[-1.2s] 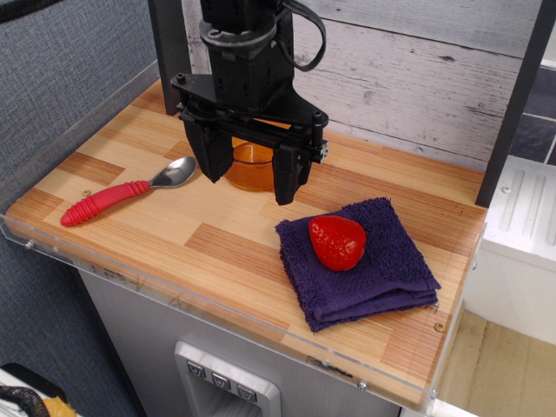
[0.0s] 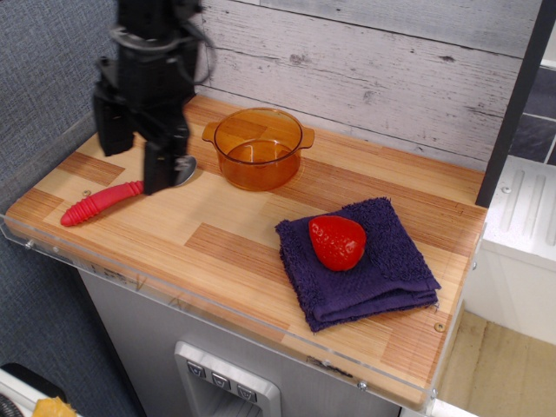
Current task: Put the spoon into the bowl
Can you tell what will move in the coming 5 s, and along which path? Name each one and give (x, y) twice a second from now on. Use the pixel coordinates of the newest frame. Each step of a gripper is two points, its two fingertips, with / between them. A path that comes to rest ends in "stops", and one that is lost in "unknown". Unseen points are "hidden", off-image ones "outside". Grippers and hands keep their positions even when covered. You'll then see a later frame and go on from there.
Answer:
red-handled metal spoon: (129, 190) (129, 190) (129, 190) (129, 190) (124, 194) (109, 179) (101, 151) (121, 129) (168, 123) (201, 130) (234, 136)
black robot gripper: (115, 154)/(156, 192) (103, 169)/(138, 205) (92, 184)/(119, 219) (91, 196)/(108, 221) (89, 205)/(101, 221) (73, 189)/(88, 205) (64, 162)/(84, 178) (83, 144)/(109, 157) (131, 136)/(159, 149) (166, 140)/(194, 151) (202, 143)/(228, 154)

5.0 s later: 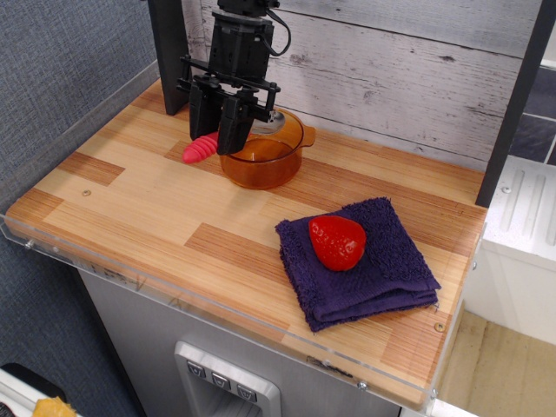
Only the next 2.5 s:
red-handled metal spoon: (234, 136) (234, 151) stops
black robot gripper: (202, 143)/(228, 154) (196, 140)/(239, 157) (187, 127)/(236, 146) (171, 108)/(221, 130) (127, 78)/(173, 108) (108, 68)/(152, 95)

